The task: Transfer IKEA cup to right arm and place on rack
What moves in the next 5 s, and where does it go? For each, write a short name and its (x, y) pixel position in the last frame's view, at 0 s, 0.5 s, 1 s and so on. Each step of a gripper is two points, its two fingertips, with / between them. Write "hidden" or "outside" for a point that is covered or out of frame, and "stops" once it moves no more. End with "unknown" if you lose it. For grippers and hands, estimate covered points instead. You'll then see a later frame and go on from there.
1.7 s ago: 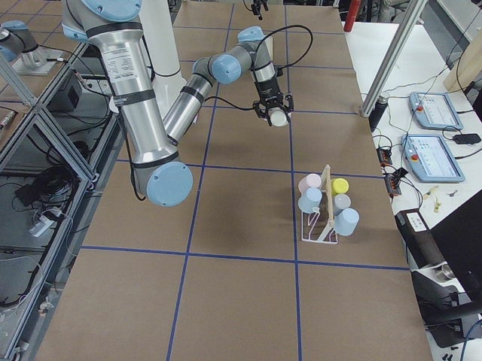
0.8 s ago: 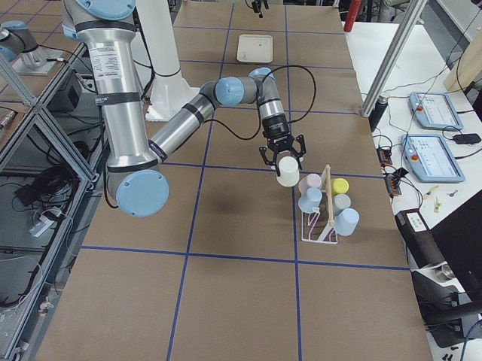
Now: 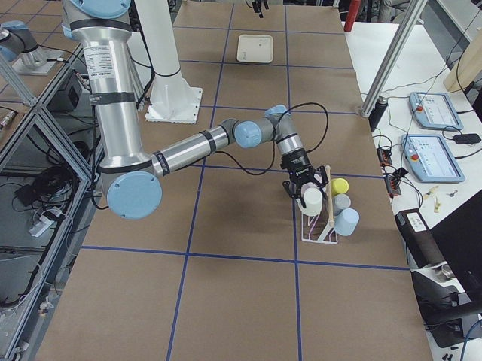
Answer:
white cup: (312, 201) (313, 204) (314, 208) (314, 211) (313, 214) stops
robot's left gripper: (268, 10)/(262, 18) (268, 10)/(262, 18) (267, 10)/(262, 18) (267, 10)/(262, 18) (267, 10)/(262, 18) (267, 10)/(262, 18) (267, 10)/(262, 18) (267, 10)/(262, 18) (266, 11)/(261, 19) (261, 12)/(257, 18) outside/(260, 3)
robot's right gripper: (306, 208)/(324, 200) (310, 212)/(327, 205) (309, 216)/(327, 208) (311, 217)/(328, 209) (310, 217)/(329, 207) (308, 215)/(331, 204) (312, 207)/(337, 196) (302, 212)/(327, 215) (286, 214)/(298, 232) (268, 232)/(273, 255) (254, 235)/(257, 260)

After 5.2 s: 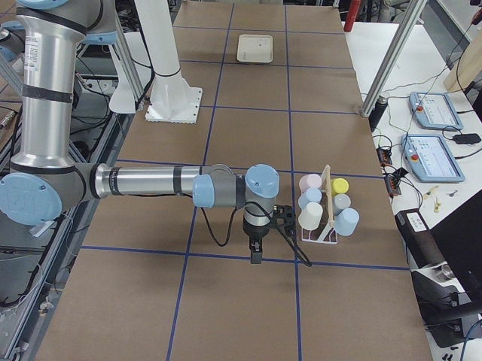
robot's right gripper: (253, 236)/(255, 261) (252, 235)/(254, 260) (253, 234)/(254, 259) (253, 234)/(254, 259) (253, 233)/(255, 258) (253, 233)/(255, 258) (253, 233)/(255, 258) (253, 229)/(255, 254) (253, 228)/(255, 253) (254, 226)/(256, 251) (254, 219)/(256, 244)

